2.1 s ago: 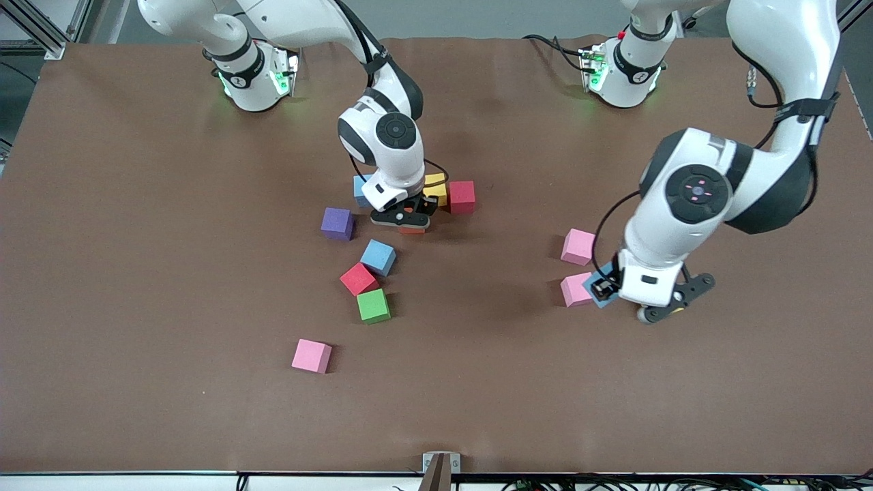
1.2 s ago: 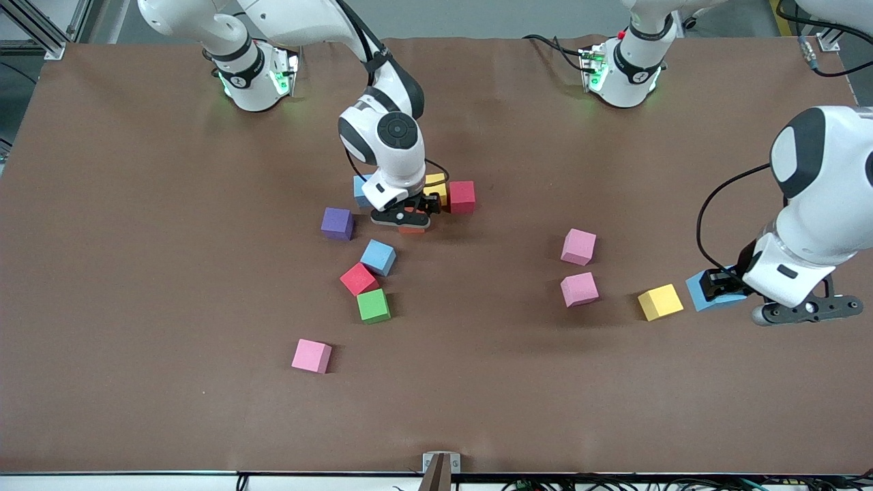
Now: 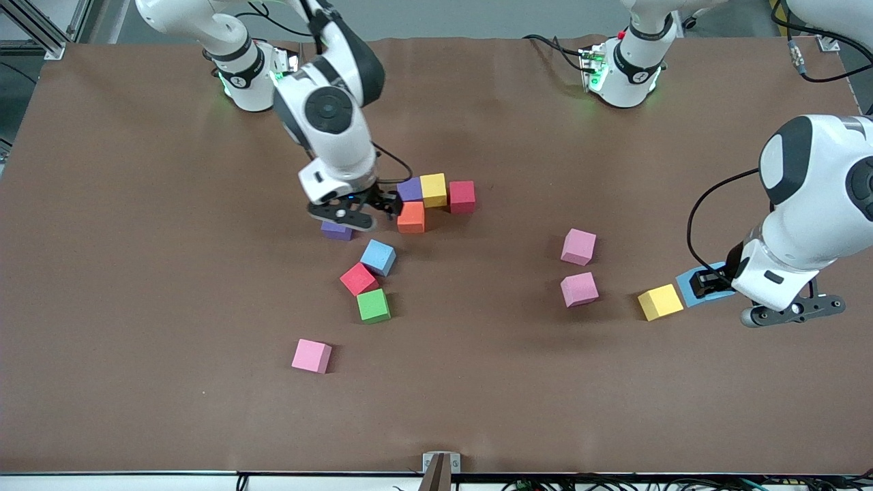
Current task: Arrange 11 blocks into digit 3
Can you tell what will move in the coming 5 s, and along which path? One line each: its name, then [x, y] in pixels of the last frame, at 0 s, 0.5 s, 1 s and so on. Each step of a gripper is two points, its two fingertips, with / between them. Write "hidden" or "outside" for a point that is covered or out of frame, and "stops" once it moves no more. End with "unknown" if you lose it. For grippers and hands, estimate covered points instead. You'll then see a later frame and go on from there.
light blue cube: [697, 286] [688, 285] [685, 284] [679, 281] [681, 282] [682, 282] [682, 282] [683, 281] [680, 281] [668, 285] [657, 291]
light blue cube: [378, 258] [378, 258] [378, 258] [378, 258] [378, 258] [378, 258] [378, 259] [384, 260] [392, 267] [405, 256] [406, 250]
robot's left gripper: [698, 294]/[727, 289] [691, 295]/[718, 287] [688, 294]/[714, 285] [681, 291]/[707, 281] [686, 292]/[711, 281] [687, 292]/[712, 282] [686, 292]/[711, 282] [688, 294]/[709, 279] [688, 294]/[702, 273] [677, 297]/[687, 275] [670, 306]/[675, 282]
robot's right gripper: [351, 206]/[389, 216] [314, 218]/[351, 232] [332, 245]/[366, 260] [347, 259]/[380, 274] [355, 259]/[386, 273] [362, 256]/[392, 268] [363, 250]/[393, 262] [374, 250]/[394, 256] [381, 260]/[403, 261] [394, 249]/[416, 248] [393, 243]/[415, 240]

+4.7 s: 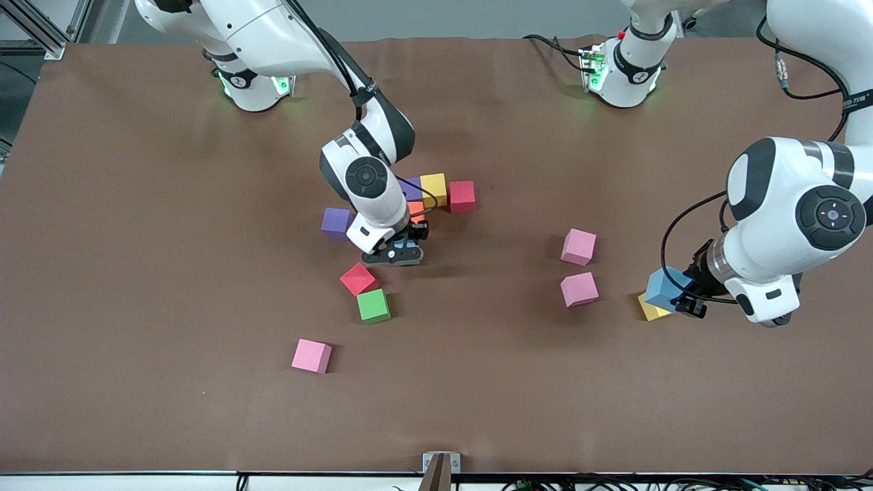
light blue cube: [667, 289] [649, 293] [648, 297] [621, 306] [588, 307] [559, 306] [540, 306] [521, 301] [501, 291] [482, 286] [466, 279]
robot's left gripper: [677, 303]/[684, 280] [659, 306]/[664, 283] [658, 311]/[663, 287] [634, 317]/[635, 293] [599, 315]/[598, 291] [568, 315]/[567, 291] [554, 318]/[552, 295] [534, 310]/[532, 288] [507, 300]/[507, 278] [491, 294]/[492, 273] [472, 288]/[474, 268]

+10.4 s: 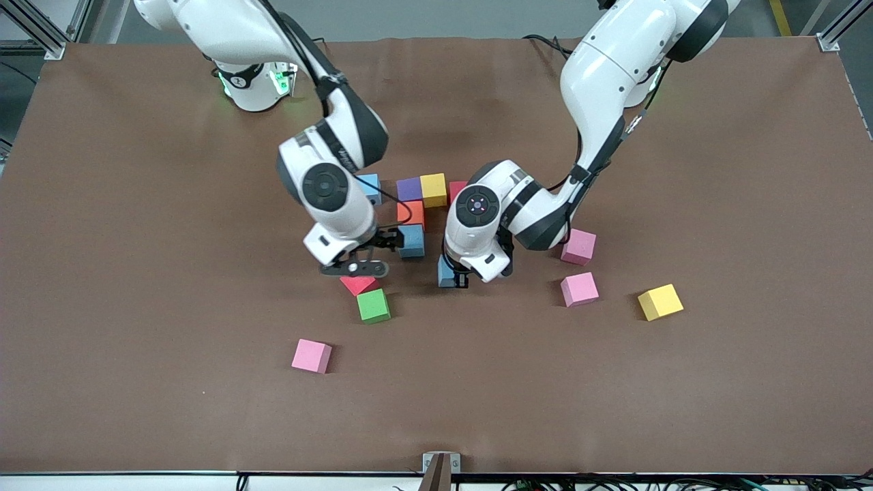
light blue cube: [452, 270] [449, 256] [453, 247] [449, 245] [445, 243] [441, 243] stops
robot's left gripper: [459, 279]/[459, 259] [455, 264]/[455, 244] [458, 255]/[458, 235] [455, 250]/[454, 230] [452, 247]/[451, 228] [446, 249]/[446, 230] [444, 251]/[443, 232] [442, 253]/[442, 230] [447, 258]/[446, 224] [478, 267]/[477, 229] [533, 293]/[544, 253]
robot's right gripper: [353, 247]/[392, 247] [288, 259]/[328, 267] [212, 270]/[252, 286] [263, 265]/[294, 290] [328, 271]/[353, 299] [334, 277]/[356, 307] [336, 272]/[358, 301] [344, 264]/[367, 292] [346, 260]/[368, 287] stops

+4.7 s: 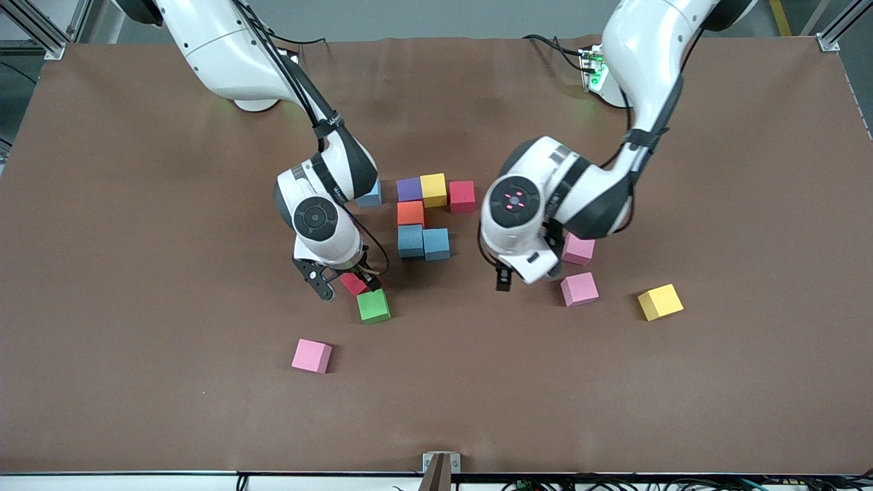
red cube: [359, 280] [359, 280] [359, 280] [359, 280] [358, 279] [354, 276] [355, 277] [372, 275] [388, 274] [398, 277] [401, 276]
pink cube: [578, 289] [578, 289] [578, 289] [578, 289] [578, 289] [581, 289] [579, 299] [547, 287] [511, 270] [483, 259] [473, 258]
robot's left gripper: [501, 278]/[504, 239] [555, 297]/[576, 262] [574, 306]/[601, 281] [578, 291]/[612, 276] [569, 288]/[602, 274] [569, 284]/[597, 275] [572, 295]/[590, 286] [527, 289]/[535, 271] [501, 274]/[498, 255] [478, 269]/[472, 250] [467, 267]/[460, 249]
robot's right gripper: [349, 255]/[371, 282] [349, 259]/[371, 286] [348, 260]/[371, 286] [347, 259]/[369, 285] [343, 262]/[364, 289] [337, 268]/[356, 291] [340, 272]/[354, 288] [357, 271]/[374, 280] [378, 269]/[398, 273] [384, 275]/[405, 276] [388, 276]/[409, 275]

